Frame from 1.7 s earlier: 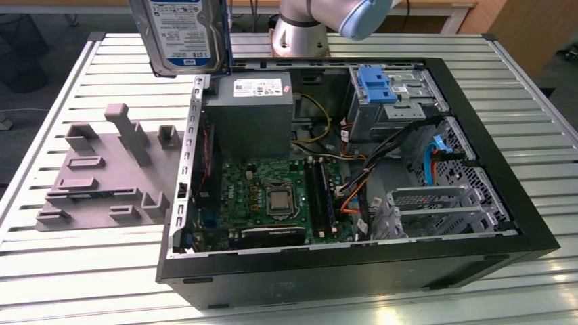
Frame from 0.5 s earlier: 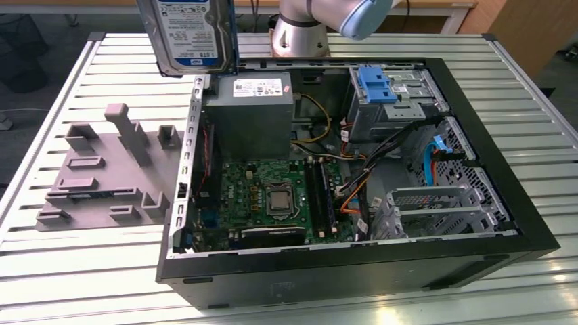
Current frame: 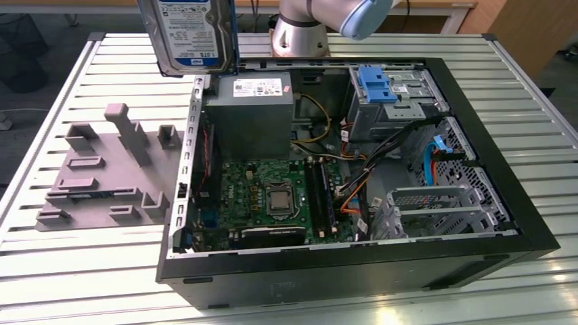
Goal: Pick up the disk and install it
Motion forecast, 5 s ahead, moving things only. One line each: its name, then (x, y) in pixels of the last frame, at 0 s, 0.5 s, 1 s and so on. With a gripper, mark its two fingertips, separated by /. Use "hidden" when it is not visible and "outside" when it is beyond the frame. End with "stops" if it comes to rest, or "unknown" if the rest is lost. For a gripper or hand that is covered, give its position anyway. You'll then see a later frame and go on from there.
hard disk in blue caddy: (190, 18) (190, 18) (191, 18) (193, 18) (196, 18) (198, 18) (199, 18) (201, 18) (206, 19) stops
gripper: outside outside outside outside outside outside outside outside outside outside outside/(175, 1)

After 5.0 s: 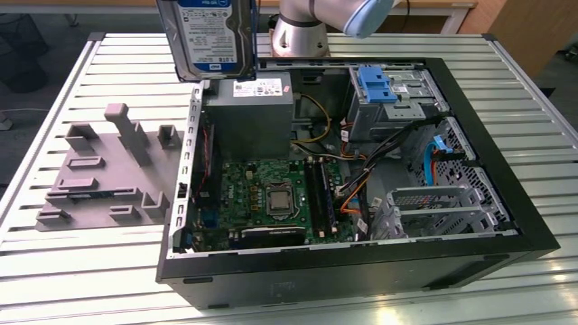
hard disk in blue caddy: (208, 23) (208, 23) (208, 25) (209, 27) (218, 28) (234, 28) (247, 28) (256, 28) (257, 28) (258, 30) (258, 34)
gripper: outside/(175, 1) outside/(175, 2) outside/(175, 3) outside/(175, 7) outside/(188, 8) outside/(204, 8) outside/(219, 8) outside/(227, 8) outside/(228, 9) (228, 0)/(227, 12) (231, 3)/(230, 15)

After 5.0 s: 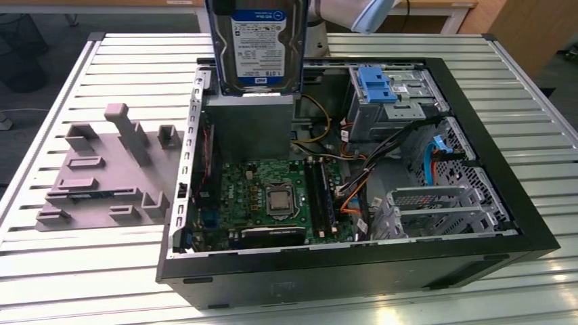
hard disk in blue caddy: (258, 34) (272, 35) (285, 35) (295, 35) (302, 35) (306, 35) stops
gripper: (231, 3)/(230, 15) (246, 3)/(246, 16) (258, 4)/(259, 16) (267, 4)/(268, 16) (273, 4)/(274, 16) (276, 4)/(278, 16) stops

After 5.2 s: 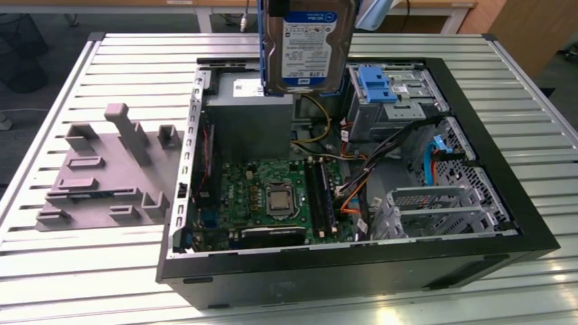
hard disk in blue caddy: (309, 36) (310, 41) (311, 47) (313, 52) (314, 57) (315, 61) (316, 65) (316, 70) (317, 72) (317, 72) (323, 72)
gripper: (279, 4)/(281, 17) (280, 8)/(282, 21) (281, 15)/(283, 28) (282, 20)/(283, 34) (282, 25)/(284, 39) (283, 31)/(285, 46) (284, 38)/(286, 53) (284, 39)/(286, 54) (284, 39)/(286, 54) (284, 39)/(286, 54) (289, 39)/(291, 54)

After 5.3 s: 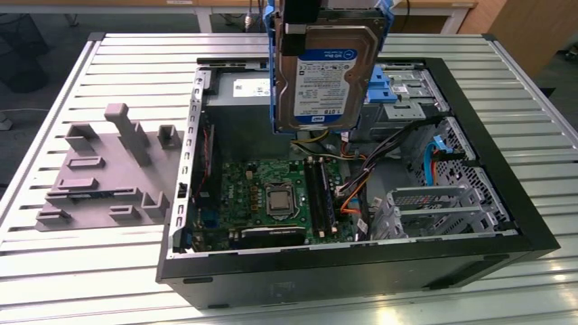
hard disk in blue caddy: (326, 72) (329, 77) (332, 82) (333, 86) (333, 87) (334, 87) (338, 88) (342, 89) (345, 92) (347, 100) (354, 105)
gripper: (294, 39)/(297, 55) (296, 42)/(299, 57) (297, 49)/(300, 65) (298, 53)/(301, 69) (298, 53)/(301, 70) (298, 53)/(301, 70) (300, 54)/(303, 70) (307, 55)/(311, 72) (309, 58)/(313, 75) (311, 66)/(315, 84) (315, 71)/(319, 90)

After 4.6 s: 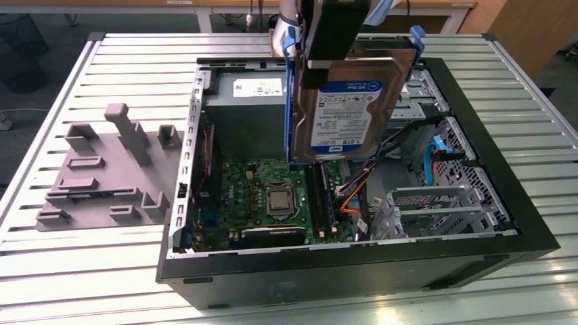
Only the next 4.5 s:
hard disk in blue caddy: (348, 102) (355, 106) (366, 107) (373, 108) (373, 108) (373, 109) (374, 110) (377, 115) stops
gripper: (311, 68)/(315, 86) (318, 71)/(323, 90) (334, 73)/(339, 91) (337, 73)/(342, 92) (337, 74)/(342, 92) (337, 74)/(342, 92) (337, 75)/(343, 93) (339, 80)/(345, 100) stops

